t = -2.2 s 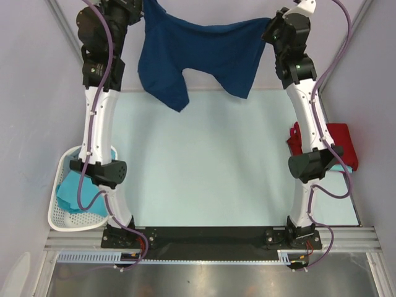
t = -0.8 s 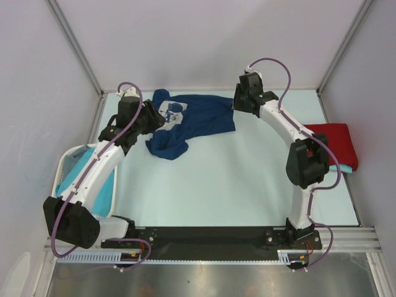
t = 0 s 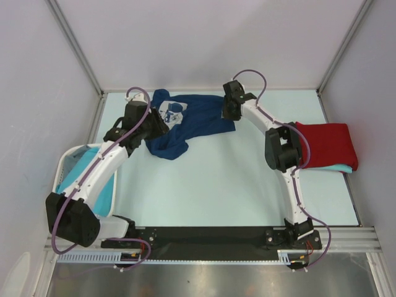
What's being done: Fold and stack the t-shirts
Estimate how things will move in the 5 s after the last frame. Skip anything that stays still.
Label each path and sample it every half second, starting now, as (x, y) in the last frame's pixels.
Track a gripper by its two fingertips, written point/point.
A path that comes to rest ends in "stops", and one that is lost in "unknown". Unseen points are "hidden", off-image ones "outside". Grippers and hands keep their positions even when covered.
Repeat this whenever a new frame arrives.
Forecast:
robot's left gripper: (159, 132)/(168, 128) (160, 135)/(170, 132) (162, 138)/(171, 135) (164, 140)/(174, 137) (164, 144)/(174, 142) (157, 154)/(165, 151) (161, 157)/(161, 157) (157, 155)/(163, 152) (159, 155)/(162, 154) (157, 155)/(164, 152) (160, 151)/(164, 150)
robot's right gripper: (225, 118)/(231, 119) (226, 119)/(232, 120) (228, 120)/(228, 120) (236, 129)/(236, 129) (240, 125)/(240, 125) (240, 128)/(240, 128) (241, 130)/(241, 130) (243, 133)/(243, 133) stops

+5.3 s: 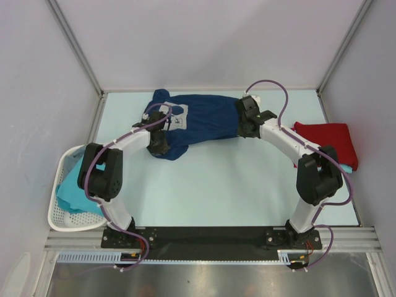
navy blue printed t-shirt: (192, 123) (193, 125) (194, 132) (197, 147) (198, 158) (199, 162) stops
robot's left gripper: (163, 154)/(164, 153) (161, 149)/(161, 149) (157, 162)/(157, 162) (163, 184)/(163, 184) (157, 204)/(158, 204) (158, 152)/(173, 149) (165, 139)/(176, 136) (168, 141)/(178, 139) (170, 144)/(180, 141) (171, 148)/(181, 146) (172, 152)/(182, 149)
robot's right gripper: (244, 133)/(244, 133) (244, 135)/(244, 135) (247, 152)/(247, 152) (248, 179)/(248, 179) (251, 195)/(251, 195) (232, 149)/(242, 150) (233, 120)/(239, 121) (244, 127)/(249, 128) (243, 127)/(248, 128) (239, 132)/(243, 133) (231, 135)/(233, 135)

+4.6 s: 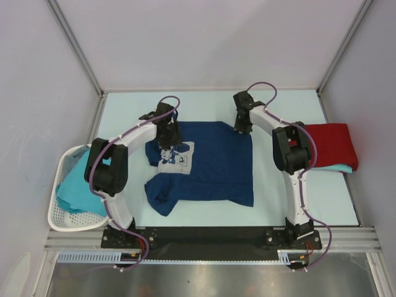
navy blue printed t-shirt: (199, 163) (197, 165) (197, 165) (197, 165) (197, 165) (197, 165) (197, 164) (198, 163) (200, 162) (208, 157) (217, 152)
robot's left gripper: (171, 149)/(181, 146) (172, 152)/(182, 149) (174, 154)/(183, 152) (174, 156)/(183, 154) (174, 157)/(183, 155) (174, 157)/(183, 155) (175, 157)/(184, 156) (179, 160)/(180, 159) (180, 160)/(180, 160) (182, 157)/(187, 156) (183, 154)/(192, 153)
robot's right gripper: (239, 132)/(242, 133) (230, 134)/(232, 134) (225, 134)/(228, 134) (233, 136)/(238, 137) (234, 143)/(240, 144) (237, 142)/(242, 143) (240, 142)/(240, 142) (245, 136)/(245, 136) (255, 120)/(255, 120) (257, 116)/(257, 116) (275, 110)/(275, 110)

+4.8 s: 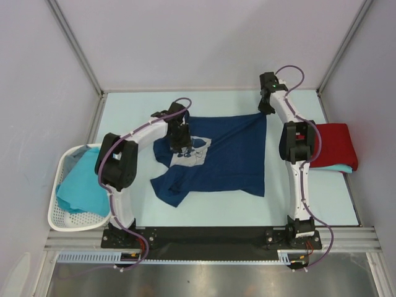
navy blue printed t-shirt: (212, 155) (224, 149) stops
robot's left gripper: (183, 152)/(191, 150) (185, 157)/(194, 156) (174, 152)/(184, 151) (165, 167)/(175, 166) (169, 184)/(178, 184) (179, 188)/(184, 188) (181, 189)/(181, 189) (181, 191)/(181, 191) (179, 194)/(179, 194) (171, 202)/(171, 202) (172, 163)/(183, 162)
robot's right gripper: (267, 114)/(267, 114) (276, 107)/(276, 107) (266, 114)/(280, 119) (260, 142)/(264, 143) (246, 166)/(255, 167) (245, 167)/(254, 168) (243, 167)/(252, 167) (243, 167)/(247, 168) (245, 164)/(245, 164) (246, 161)/(246, 161) (239, 152)/(247, 153)

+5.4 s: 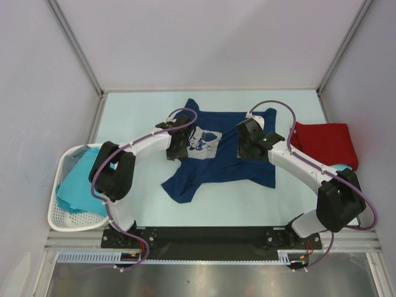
robot's left gripper: (175, 159)/(182, 158) (178, 152)/(183, 151) (179, 156)/(180, 156) (176, 156)/(176, 156) (170, 156)/(171, 156) (167, 157)/(169, 157) (162, 158)/(165, 158) (147, 160)/(150, 160) (145, 156)/(149, 155) (166, 138)/(174, 136) (184, 179)/(192, 180)
robot's right gripper: (240, 154)/(248, 155) (241, 157)/(249, 157) (243, 161)/(248, 162) (243, 163)/(245, 163) (244, 162)/(244, 162) (249, 160)/(249, 160) (254, 158)/(254, 158) (263, 157)/(263, 157) (263, 159)/(270, 162) (249, 147)/(265, 151) (248, 152)/(263, 155)

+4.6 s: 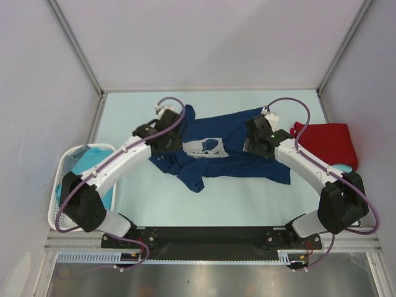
navy blue printed t-shirt: (223, 147) (223, 147) (223, 147) (222, 148) (219, 152) (217, 157) (216, 159) stops
robot's left gripper: (171, 147)/(179, 145) (185, 181)/(193, 182) (192, 188)/(199, 189) (196, 188)/(196, 188) (179, 202)/(179, 202) (163, 213)/(164, 213) (161, 193)/(177, 195) (174, 148)/(183, 147) (179, 132)/(185, 131) (175, 120)/(180, 119) (174, 125)/(179, 124)
robot's right gripper: (249, 148)/(264, 152) (248, 153)/(262, 156) (246, 155)/(260, 157) (247, 155)/(260, 157) (243, 157)/(256, 159) (237, 151)/(249, 153) (237, 151)/(249, 153) (245, 130)/(253, 132) (246, 124)/(253, 126) (248, 122)/(254, 124) (250, 122)/(255, 124)

